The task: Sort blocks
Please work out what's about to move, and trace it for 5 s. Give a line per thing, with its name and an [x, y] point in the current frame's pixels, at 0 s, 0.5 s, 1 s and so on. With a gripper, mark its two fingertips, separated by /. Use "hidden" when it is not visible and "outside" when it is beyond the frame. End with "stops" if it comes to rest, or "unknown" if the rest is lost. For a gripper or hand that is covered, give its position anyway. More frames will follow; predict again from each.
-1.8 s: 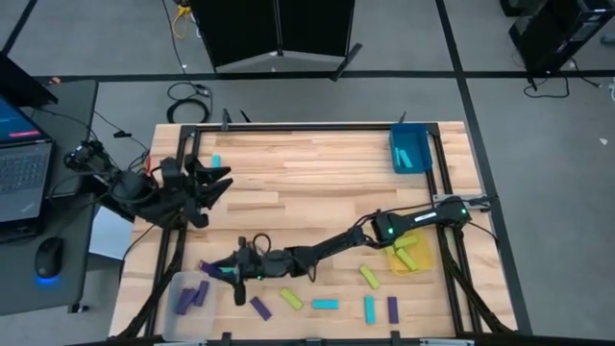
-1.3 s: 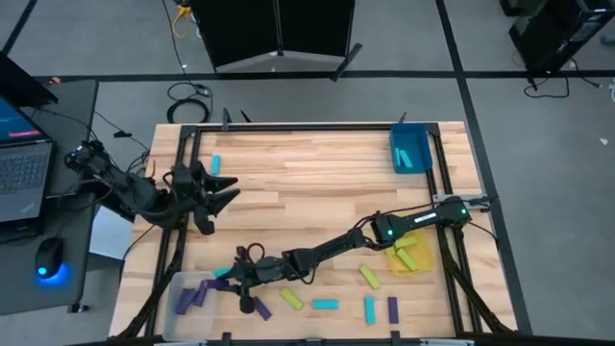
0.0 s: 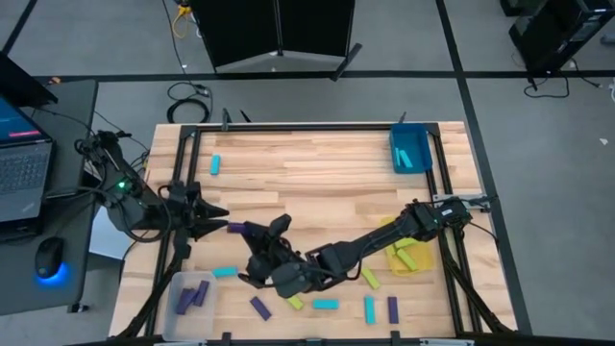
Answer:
purple block: [239, 229] [238, 226] [238, 223] [239, 224] [228, 238] hidden hidden [200, 281] stops
robot's left gripper: [230, 213]/[229, 223] [235, 221]/[235, 231] [237, 219]/[237, 224] [236, 220]/[235, 225] [228, 225]/[228, 229] [197, 274]/[197, 278] [188, 280]/[188, 292] [207, 274]/[205, 294] [223, 251]/[225, 269] [234, 252]/[234, 273] [233, 259]/[233, 277]
robot's right gripper: [243, 230]/[246, 222] [242, 225]/[244, 218] [241, 226]/[244, 219] [240, 229]/[246, 216] [243, 244]/[255, 219] [246, 242]/[255, 219] [241, 274]/[241, 247] [241, 278]/[240, 254] [256, 250]/[258, 224] [327, 208]/[341, 182] [334, 208]/[348, 183]

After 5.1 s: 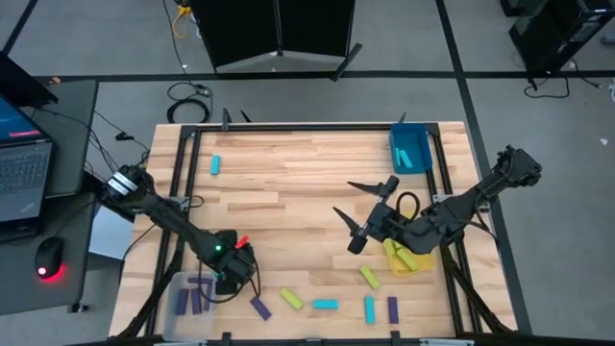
teal block: [225, 272] [226, 269] hidden hidden [364, 171] [399, 154] [396, 146] [392, 138] [390, 133] [395, 141] [399, 149]
robot's left gripper: [234, 259]/[234, 275] [238, 260]/[238, 266] [250, 252]/[250, 258] [315, 212]/[316, 218] [368, 163]/[370, 169] [401, 149]/[403, 153] [395, 130]/[398, 134] [389, 123]/[393, 126] [382, 122]/[385, 123] [395, 136]/[398, 140] [402, 162]/[403, 167]
robot's right gripper: [334, 207]/[348, 183] [335, 204]/[350, 181] [336, 204]/[350, 180] [345, 198]/[362, 176] [356, 197]/[375, 175] [358, 195]/[376, 174] [357, 196]/[375, 174] [354, 191]/[371, 171] [352, 188]/[369, 168] stops

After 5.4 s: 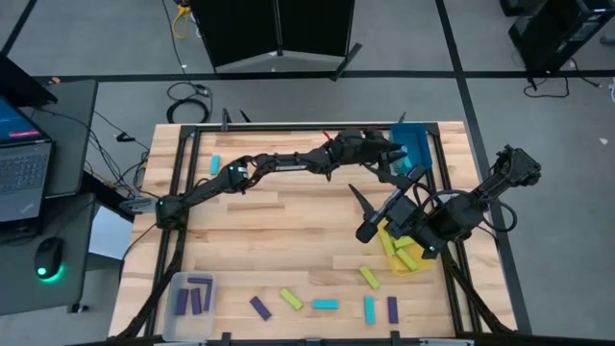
teal block: [403, 155] [400, 145] [397, 136] [394, 127] [389, 126] [390, 126] [392, 127] [393, 127] [394, 127] hidden hidden
robot's left gripper: [405, 147]/[407, 152] [398, 124]/[400, 130] [400, 128]/[401, 133] [396, 119]/[397, 124] [392, 110]/[393, 115] [392, 113]/[394, 118] [393, 114]/[394, 118] [394, 115]/[395, 120] [395, 117]/[396, 122] [395, 116]/[396, 120] [386, 97]/[388, 110]
robot's right gripper: [349, 184]/[364, 166] [346, 175]/[361, 157] [358, 163]/[374, 150] [381, 165]/[396, 154] [389, 165]/[402, 156] [393, 152]/[405, 146] [386, 143]/[396, 138] [383, 137]/[394, 132] [385, 128]/[392, 125] [388, 128]/[392, 126] [398, 131]/[403, 130]

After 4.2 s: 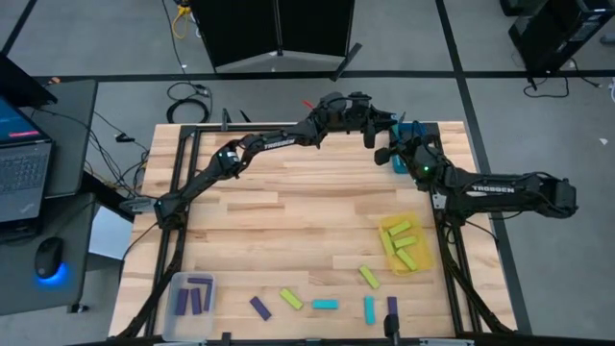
teal block: [395, 127] hidden hidden hidden hidden [414, 141] stops
teal block: [325, 304] hidden hidden hidden hidden [325, 304] [325, 304] [325, 304] hidden [328, 266] [335, 222]
robot's left gripper: [395, 117]/[396, 121] [393, 110]/[396, 121] [379, 91]/[380, 101] [365, 87]/[366, 93] [333, 94]/[335, 101] [285, 69]/[290, 78] [264, 83]/[269, 92] [253, 99]/[257, 109] [245, 116]/[249, 127] [248, 135]/[251, 146] [260, 168]/[263, 178]
robot's right gripper: [388, 127]/[392, 126] [387, 131]/[390, 129] [409, 135]/[413, 135] [402, 137]/[418, 137] [368, 143]/[381, 135] [340, 208]/[342, 191] [331, 283]/[327, 261] [322, 315]/[321, 293] [324, 313]/[326, 296] [325, 295]/[326, 287] [341, 209]/[345, 202]

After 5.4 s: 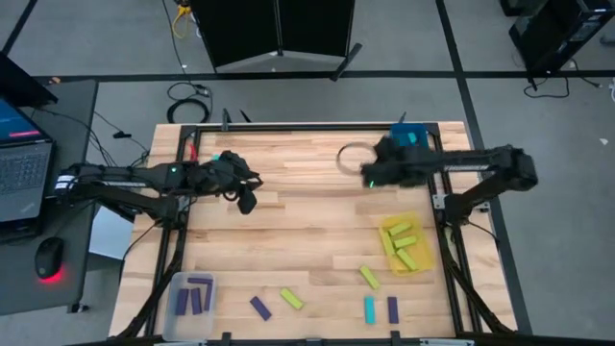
robot's left gripper: [260, 175]/[264, 183] [246, 159]/[252, 163] [226, 147]/[234, 150] [207, 153]/[221, 159] [209, 162]/[223, 167] [209, 162]/[223, 167] [210, 164]/[224, 168] [209, 165]/[224, 169] [209, 166]/[223, 170] [210, 165]/[222, 168] [215, 157]/[227, 159]
robot's right gripper: [387, 156]/[394, 153] [408, 148]/[415, 147] [401, 141]/[422, 139] [390, 140]/[411, 136] [379, 139]/[398, 135] [374, 140]/[392, 135] [369, 141]/[386, 135] [364, 143]/[381, 135] [361, 143]/[377, 134] [360, 141]/[376, 132] [356, 142]/[371, 131]

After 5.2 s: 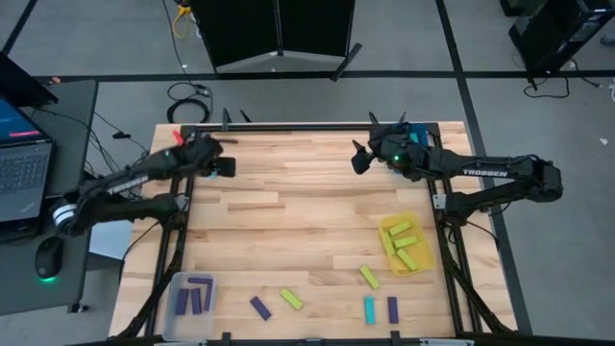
teal block: [215, 167] hidden hidden hidden hidden hidden [296, 141] [325, 140] [366, 139] [376, 142] [380, 139]
robot's left gripper: [213, 163]/[225, 164] [219, 158]/[231, 159] [209, 164]/[226, 166] [210, 171]/[227, 173] [212, 167]/[224, 168] [216, 167]/[221, 167] [262, 156]/[267, 158] [336, 142]/[340, 145] [362, 140]/[365, 144] [372, 140]/[375, 145] [376, 139]/[379, 145]
robot's right gripper: [353, 141]/[367, 130] [347, 139]/[361, 127] [345, 142]/[358, 130] [344, 145]/[357, 133] [344, 145]/[356, 133] [343, 147]/[355, 136] [354, 140]/[365, 126] [386, 129]/[397, 117] [388, 148]/[402, 140] [382, 149]/[395, 144] [377, 138]/[388, 133]

